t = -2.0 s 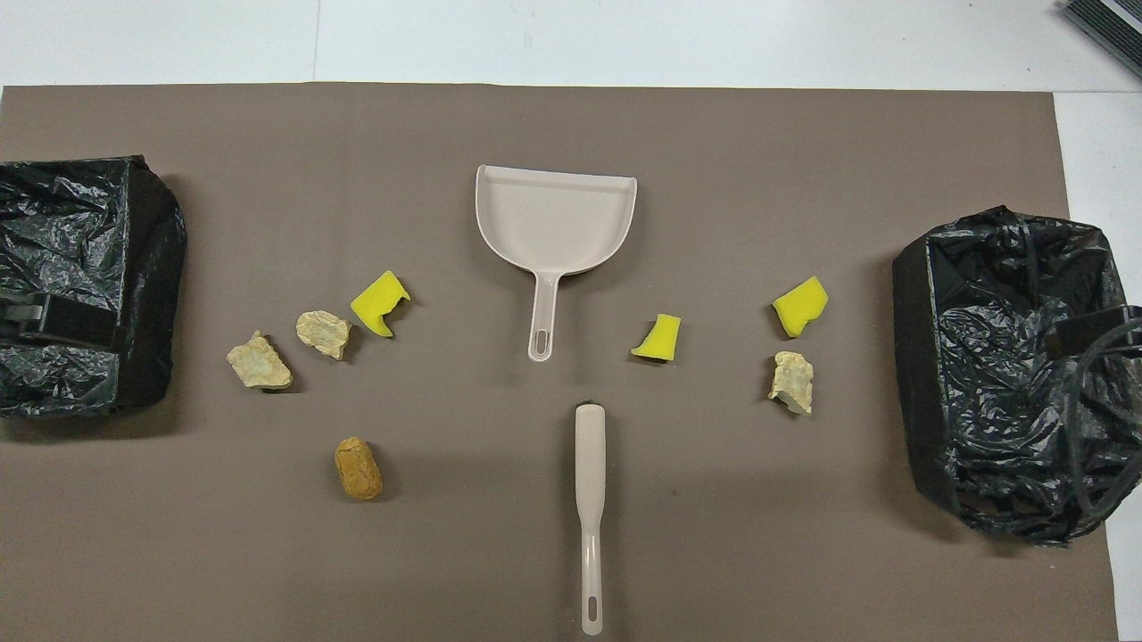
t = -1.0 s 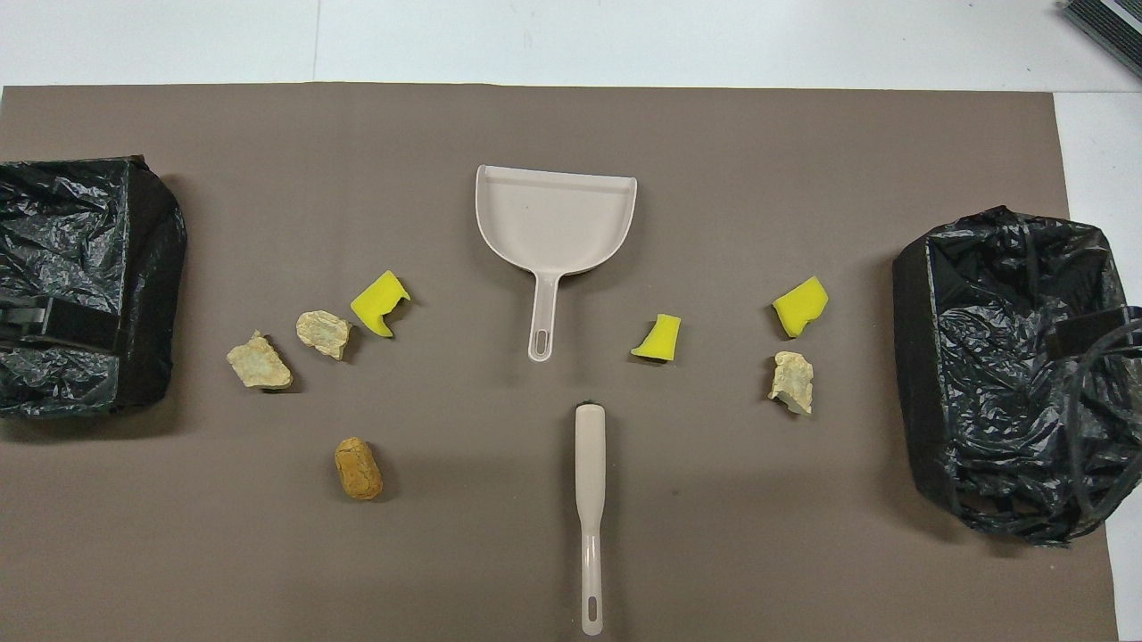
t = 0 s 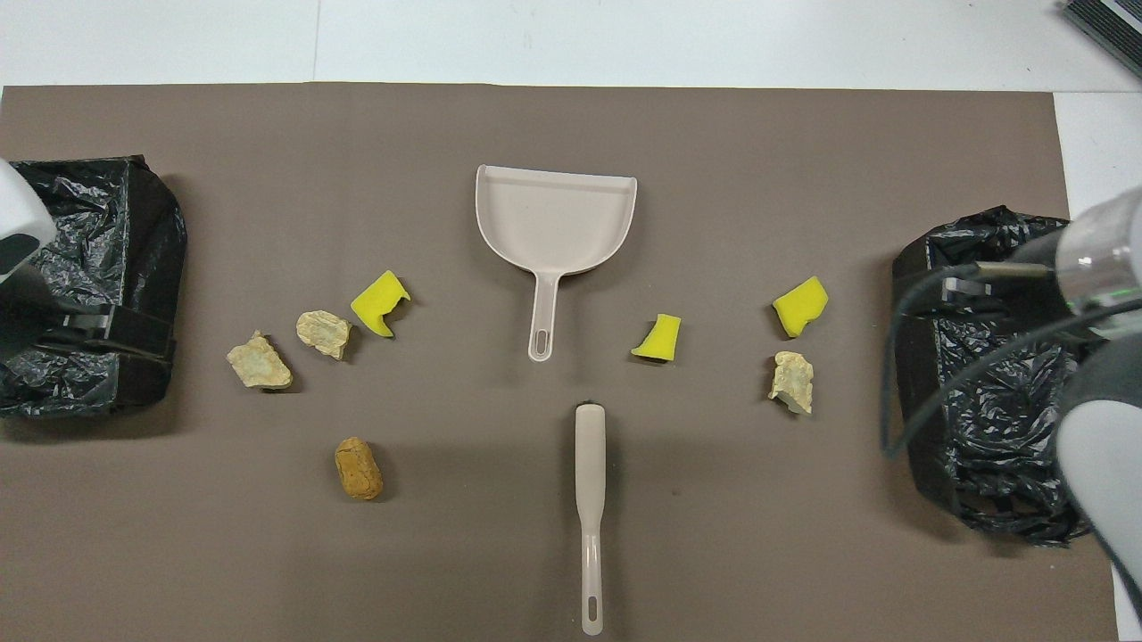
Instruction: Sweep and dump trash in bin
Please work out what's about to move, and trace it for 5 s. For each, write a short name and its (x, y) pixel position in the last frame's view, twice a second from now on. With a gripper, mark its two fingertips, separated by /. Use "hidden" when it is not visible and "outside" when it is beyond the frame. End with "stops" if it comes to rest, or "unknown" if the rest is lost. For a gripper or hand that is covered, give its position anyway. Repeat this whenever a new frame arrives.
beige dustpan: (555, 232) (555, 232) (555, 232) (555, 232) (570, 234) (593, 211) (605, 217) (633, 231) (651, 248) (652, 251) (629, 263)
beige hand brush: (591, 506) (591, 506) (591, 506) (591, 506) (591, 506) (591, 506) (591, 506) (591, 506) (595, 506) (526, 453) (425, 387)
robot's left gripper: (246, 347)/(158, 342) (370, 423)/(294, 412) (474, 498)/(400, 486) (526, 533)/(458, 517) (570, 569)/(501, 550) (617, 555)/(548, 540) (633, 556)/(570, 547) (624, 565)/(579, 561) (602, 563)/(584, 562) (548, 514)/(529, 516) (445, 428)/(425, 435)
robot's right gripper: (858, 295)/(772, 275) (654, 291)/(585, 265) (579, 326)/(516, 304) (566, 329)/(524, 317) (574, 316)/(551, 312) (661, 293)/(635, 299) (714, 292)/(696, 309) (759, 267)/(751, 290) (772, 259)/(767, 283) (770, 260)/(765, 284) (754, 265)/(749, 289)

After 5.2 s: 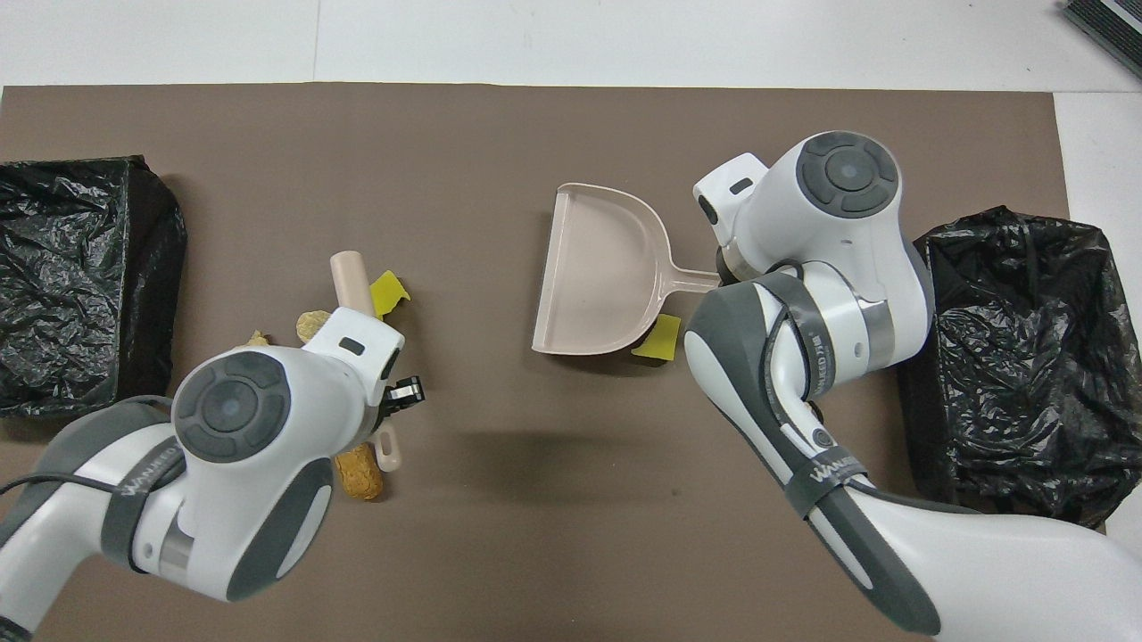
beige dustpan: (608, 273) (599, 282) (589, 292) (590, 295) (582, 306) (565, 316) stops
beige hand brush: (366, 351) (293, 327) (209, 308) (267, 333) (367, 346) (452, 358) (509, 377) (482, 377) (352, 382) (264, 434) (303, 483)
yellow sponge piece: (378, 301) (378, 301) (378, 301) (385, 300) (420, 299) (488, 310) (551, 338) (576, 350) stops
small beige chunk: (323, 333) (323, 333) (323, 333) (342, 336) (406, 348) (480, 366) hidden hidden (489, 379) stops
large beige chunk: (259, 362) (259, 362) (260, 362) (262, 362) hidden (287, 376) stops
robot's left gripper: (382, 398)/(362, 404) (264, 348)/(245, 354) (219, 351)/(200, 356) (281, 382)/(262, 385) (378, 399)/(360, 399) (475, 413)/(458, 413) (561, 443)/(542, 444) (478, 421)/(459, 429) (360, 425)/(342, 438) (293, 498)/(276, 513) (378, 534)/(361, 547)
robot's right gripper: (716, 281)/(712, 304) (695, 292)/(692, 315) (698, 292)/(695, 315) (698, 293)/(695, 316) (686, 300)/(685, 322) (671, 307)/(671, 330) stops

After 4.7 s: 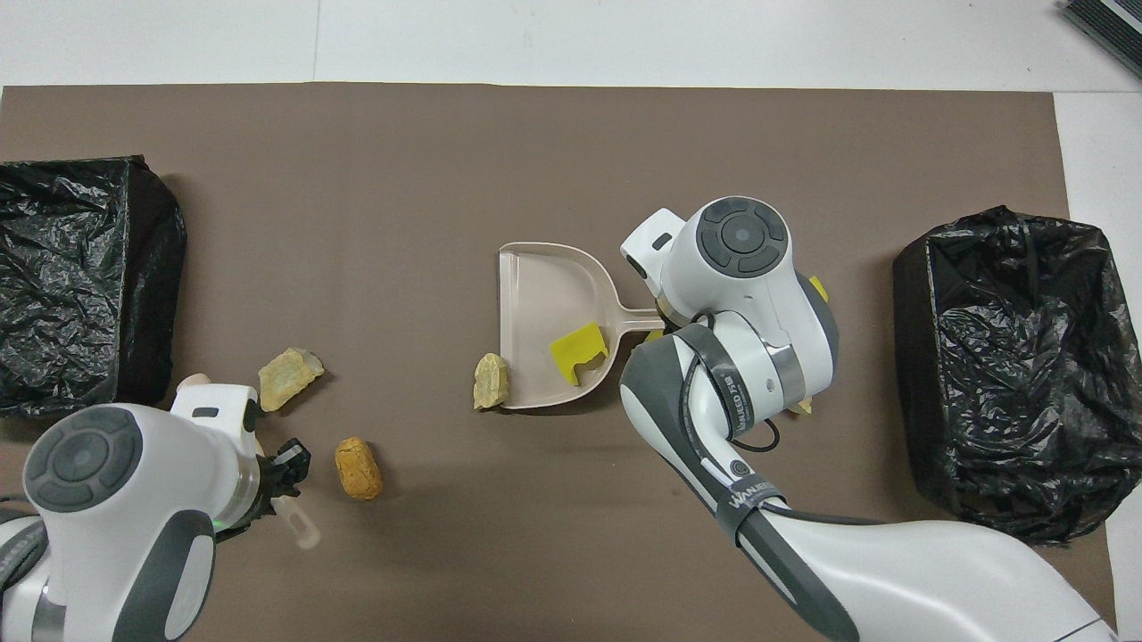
beige dustpan: (562, 323) (562, 323) (557, 345) stops
beige hand brush: (246, 453) (327, 496) (410, 461) (503, 433) (535, 420) (435, 404) (341, 388) (267, 391) (325, 394) (404, 396) (472, 391)
small beige chunk: (491, 380) (491, 380) (505, 382) (548, 370) (563, 366) stops
large beige chunk: (287, 376) (287, 376) (287, 376) (287, 376) (287, 376) hidden hidden (289, 374) (361, 351) (438, 343) (504, 334)
brown oval nugget: (359, 467) (362, 467) (426, 425) (507, 374) (536, 351) (529, 350) (525, 351) (525, 351) (525, 351) (525, 351) (538, 349)
robot's left gripper: (308, 519)/(291, 533) (403, 521)/(388, 535) (466, 452)/(453, 466) (571, 469)/(555, 478) (558, 462)/(542, 471) (447, 447)/(430, 458) (322, 418)/(303, 430) (281, 453)/(262, 464) (343, 449)/(324, 457) (430, 446)/(411, 447) (522, 448)/(503, 447)

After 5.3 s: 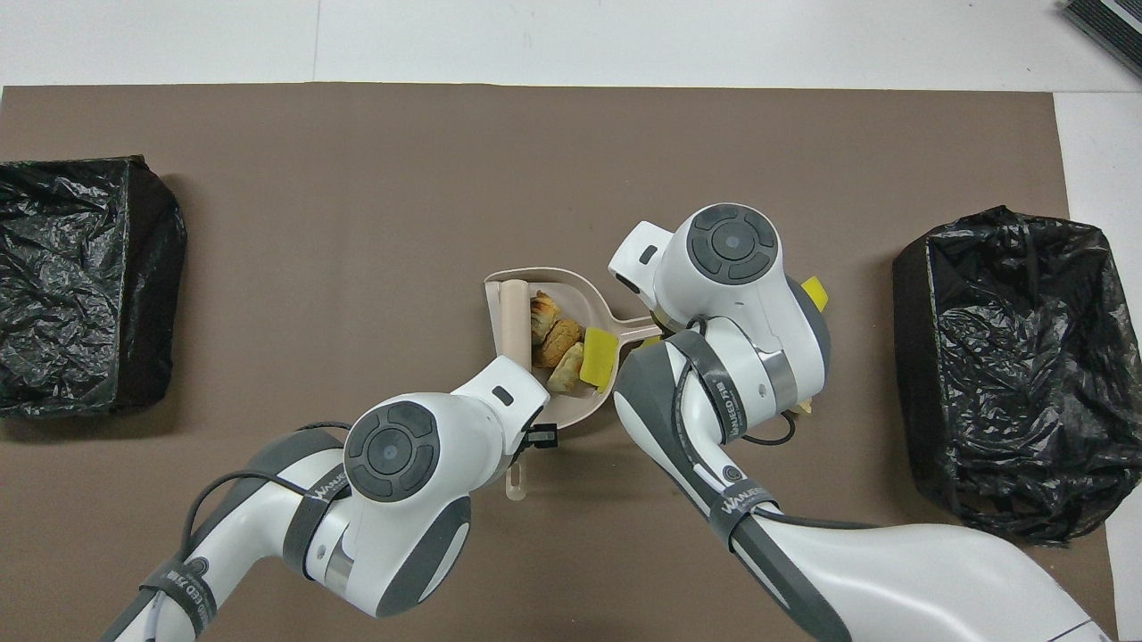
beige dustpan: (557, 346) (558, 346) (558, 346) (586, 312) (692, 273) (851, 282) (1010, 329) (1058, 350) (1079, 340) (1084, 328) (1093, 323)
beige hand brush: (514, 380) (488, 357) (462, 335) (352, 313) (330, 313) (382, 368) (468, 460) (491, 486) (514, 505) (532, 527) (532, 540)
yellow sponge piece: (600, 357) (597, 356) (594, 355) (617, 324) (724, 294) (885, 307) (1046, 351) (1099, 367) (1107, 361) (1032, 353) (992, 346)
small beige chunk: (567, 369) (562, 364) (557, 359) (576, 325) (679, 291) (836, 302) (994, 347) (1046, 366) (1047, 361) (984, 349) (953, 344)
large beige chunk: (542, 317) (538, 308) (534, 298) (556, 259) (662, 216) (820, 222) (976, 268) (1021, 290) (1033, 281) (996, 269) (976, 264)
brown oval nugget: (559, 344) (556, 335) (553, 325) (575, 292) (679, 253) (837, 262) (994, 308) (1043, 327) (1044, 319) (983, 305) (951, 295)
robot's left gripper: (538, 419)/(520, 421) (505, 398)/(487, 401) (455, 382)/(435, 387) (354, 365)/(333, 371) (353, 370)/(332, 374) (383, 411)/(363, 414) (483, 524)/(463, 526) (521, 546)/(502, 551) (543, 568)/(525, 570) (551, 601)/(532, 602) (558, 604)/(515, 607)
robot's right gripper: (663, 314)/(667, 337) (663, 315)/(667, 337) (672, 310)/(676, 332) (693, 292)/(695, 315) (812, 266)/(813, 290) (1001, 279)/(1002, 304) outside outside outside outside outside

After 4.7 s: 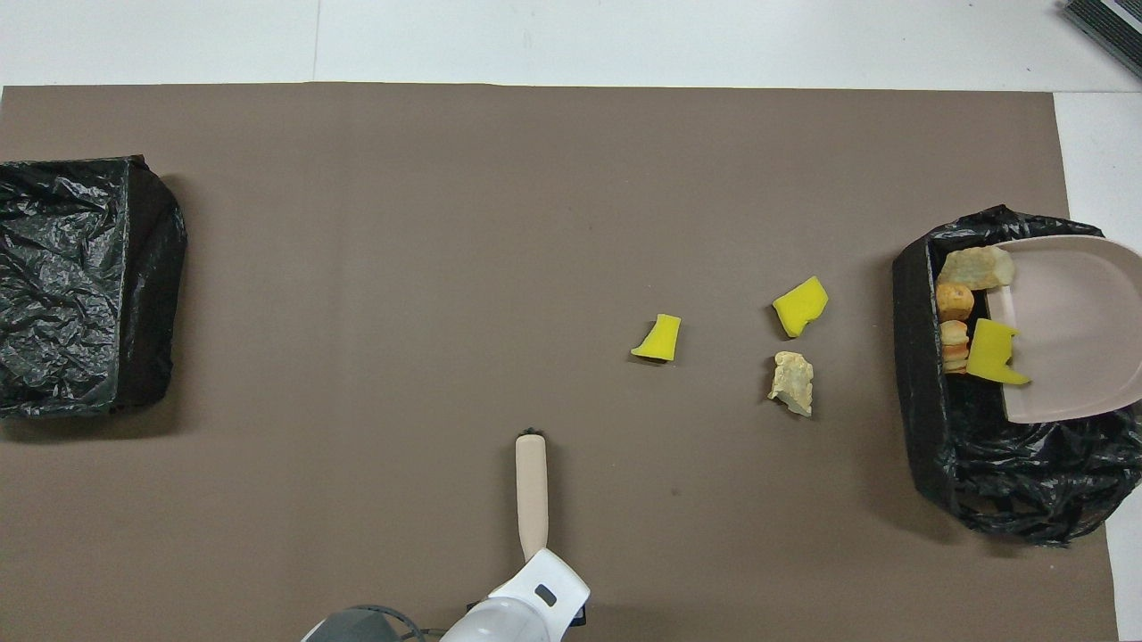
beige dustpan: (1083, 326) (1081, 315) (1030, 283) (979, 251) (928, 219) (909, 202) (903, 190) (897, 182) (747, 185) (626, 217) (566, 236)
yellow sponge piece: (994, 351) (992, 348) (993, 356) (993, 364) (994, 372) stops
robot's left gripper: (550, 607)/(531, 607) (560, 592)/(500, 599) (493, 501)/(420, 508) (385, 421)/(307, 425) (306, 391)/(224, 388) (244, 383)/(159, 376) stops
robot's right gripper: outside outside (1112, 292)/(1090, 319) (1112, 292)/(1090, 319) (1059, 290)/(1034, 314) (1051, 288)/(1026, 311) (1051, 288)/(1026, 311) (1005, 275)/(978, 293) (783, 271)/(760, 282) (671, 307)/(646, 311) (558, 341)/(534, 341)

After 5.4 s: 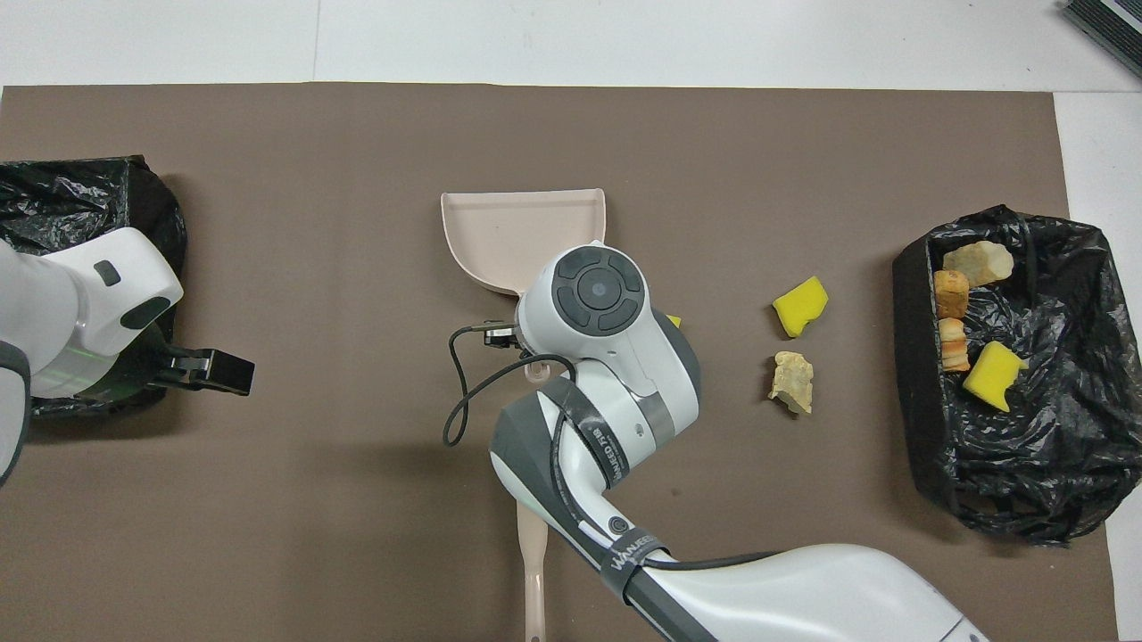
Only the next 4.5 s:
beige dustpan: (526, 248) (516, 255) (516, 255) (516, 255) (516, 255) (516, 255) (510, 253) (484, 242) (454, 234) (407, 237)
beige hand brush: (532, 540) (532, 540) (532, 540) (532, 540) (532, 540) (531, 539) (557, 531) (669, 501) (780, 462) (884, 377)
robot's left gripper: (244, 384)/(159, 378) (253, 371)/(167, 367) (282, 350)/(199, 343) (361, 327)/(285, 319) (508, 319)/(438, 315) (555, 346)/(491, 350) (559, 351)/(508, 356) (539, 351)/(516, 353) (475, 332)/(451, 335) (359, 331)/(336, 322)
robot's right gripper: (543, 342)/(519, 342) (544, 346)/(501, 347) (573, 388)/(496, 388) (565, 555)/(491, 562) (571, 606)/(505, 612) (545, 596)/(526, 598) (552, 597)/(533, 599) (663, 614)/(641, 616) (809, 505)/(787, 507) (906, 417)/(886, 421)

